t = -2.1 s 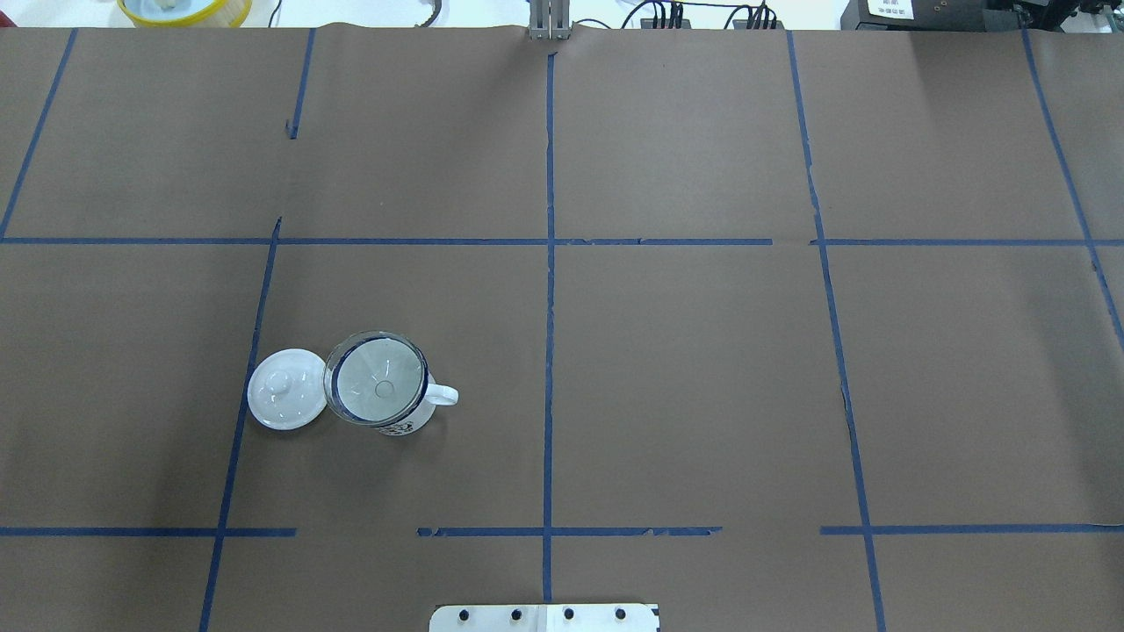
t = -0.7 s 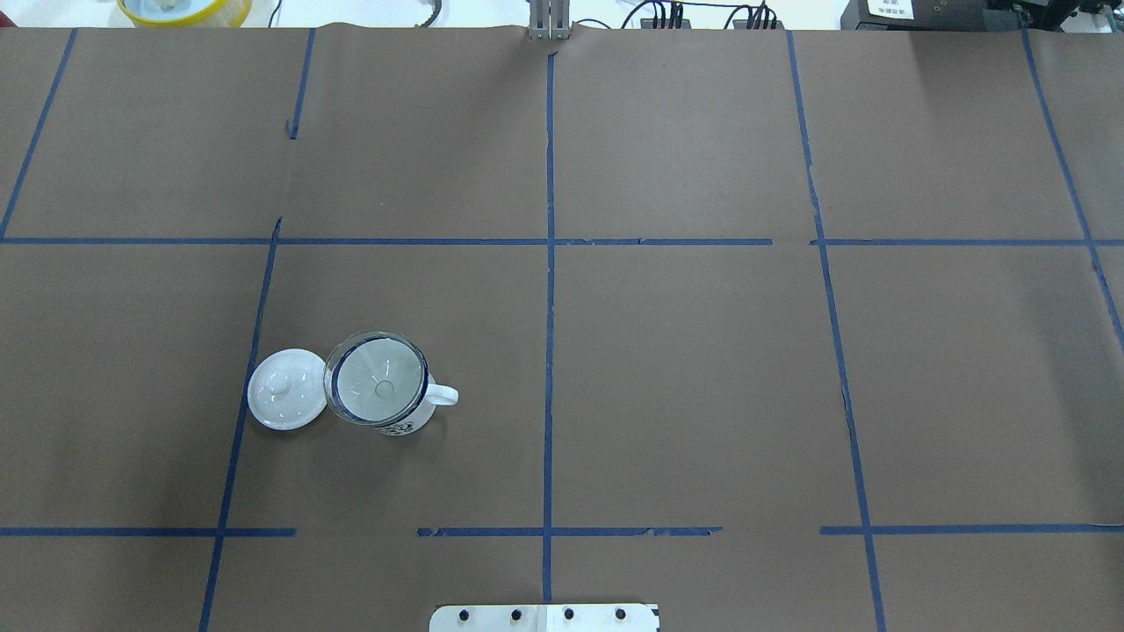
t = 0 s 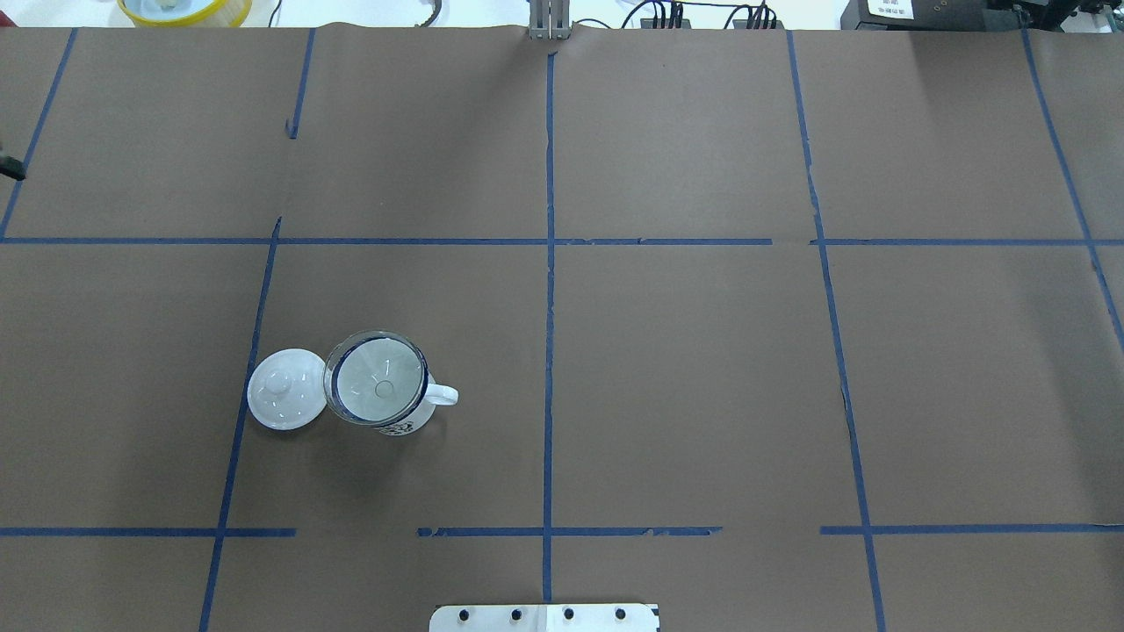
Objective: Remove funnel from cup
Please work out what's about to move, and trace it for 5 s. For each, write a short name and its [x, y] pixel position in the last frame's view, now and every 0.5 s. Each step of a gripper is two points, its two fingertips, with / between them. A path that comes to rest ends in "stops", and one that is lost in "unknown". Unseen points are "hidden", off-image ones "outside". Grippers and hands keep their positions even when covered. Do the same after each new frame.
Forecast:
clear funnel: [376, 379] [376, 379] [376, 379] [376, 379] [374, 380] [371, 378] [357, 282] [342, 144] [361, 118] [360, 133] [372, 162]
robot's left gripper: [57, 216]/[126, 176] [265, 286]/[334, 240] [354, 339]/[414, 295] [366, 359]/[416, 324] [385, 360]/[414, 340] [406, 347]/[409, 345] [381, 224]/[384, 221] [362, 97]/[364, 94] [366, 68]/[367, 65] [360, 97]/[360, 94] [372, 133]/[373, 130]

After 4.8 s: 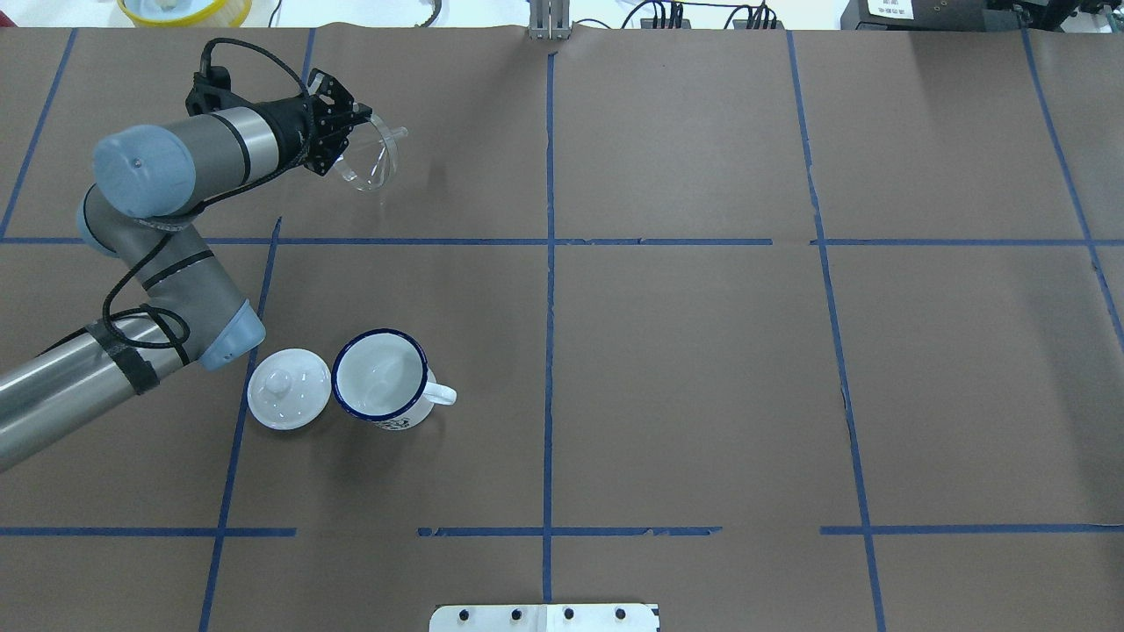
clear funnel: [369, 151] [376, 176] stops
white round lid: [288, 390] [288, 390] [288, 390] [288, 390] [288, 390] [288, 390] [288, 390] [288, 390] [288, 390] [270, 371] [299, 355]
robot's left gripper: [368, 116]/[368, 114] [376, 147]/[376, 144] [372, 162]/[378, 134] [322, 217]/[344, 160] [246, 283]/[292, 232] [246, 351]/[298, 307] [259, 391]/[310, 351] [261, 402]/[306, 368] [274, 393]/[296, 376] [252, 378]/[275, 360] [279, 360]/[303, 339]

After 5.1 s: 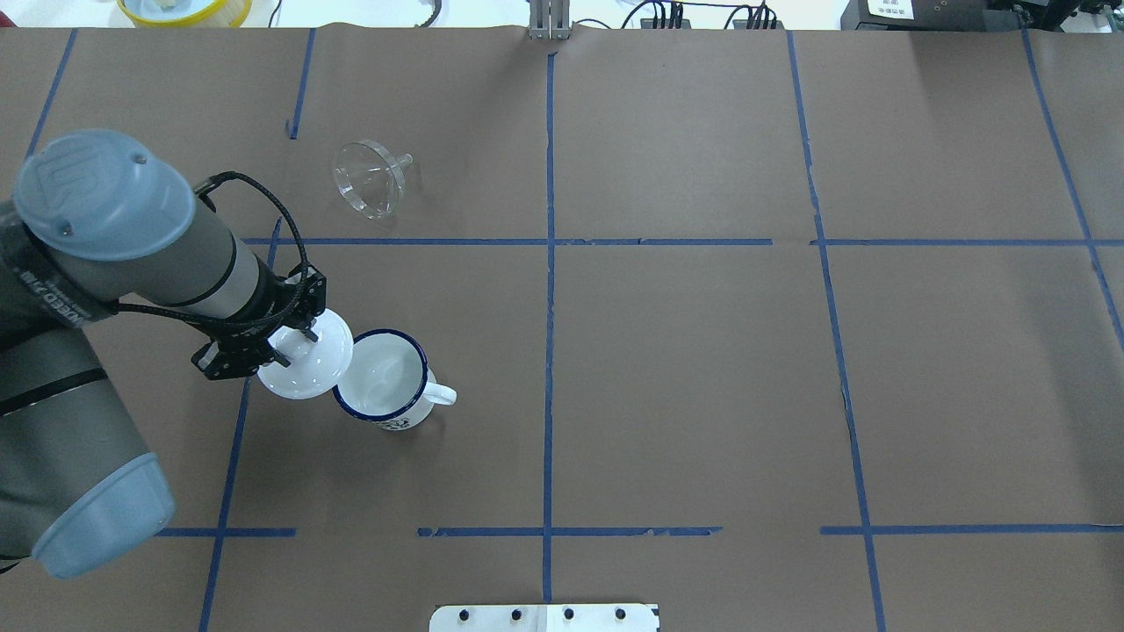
white round lid: [304, 353] [341, 370] [358, 379] [374, 384] stops
robot's left gripper: [288, 360]/[312, 339] [334, 375]/[358, 355] [351, 388]/[375, 368] [360, 386]/[384, 367] [362, 385]/[385, 365] [361, 381]/[385, 362] [362, 380]/[385, 362] [360, 379]/[385, 359] [339, 388]/[403, 339] [323, 361]/[390, 314] [193, 241]/[275, 209]

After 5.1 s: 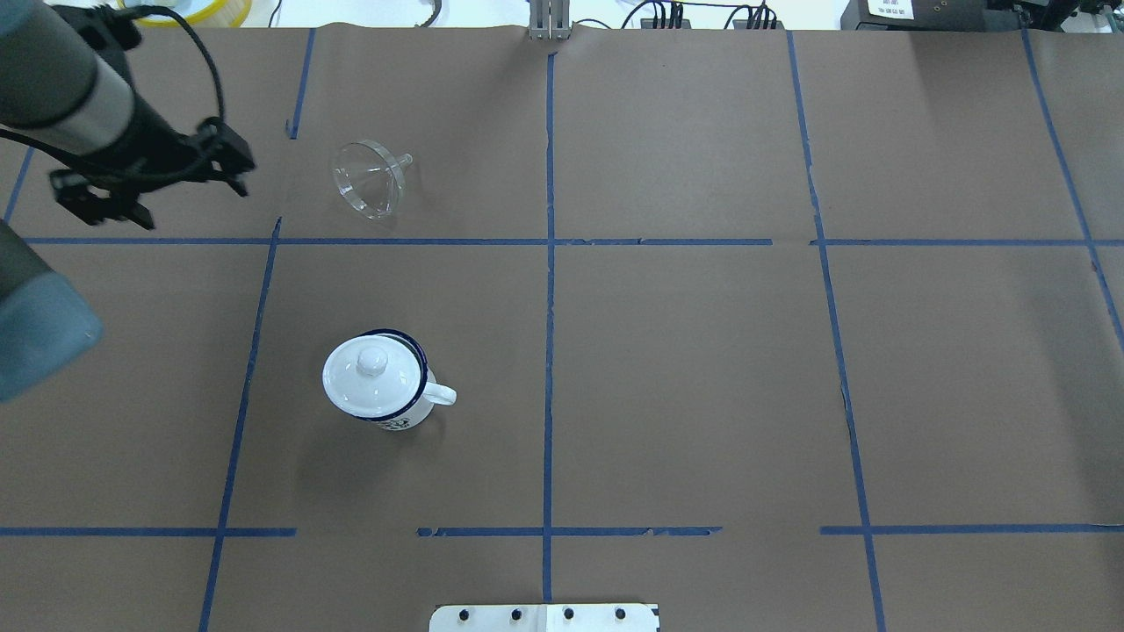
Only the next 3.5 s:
robot's left gripper: [157, 223]/[242, 194] outside outside outside outside outside outside outside

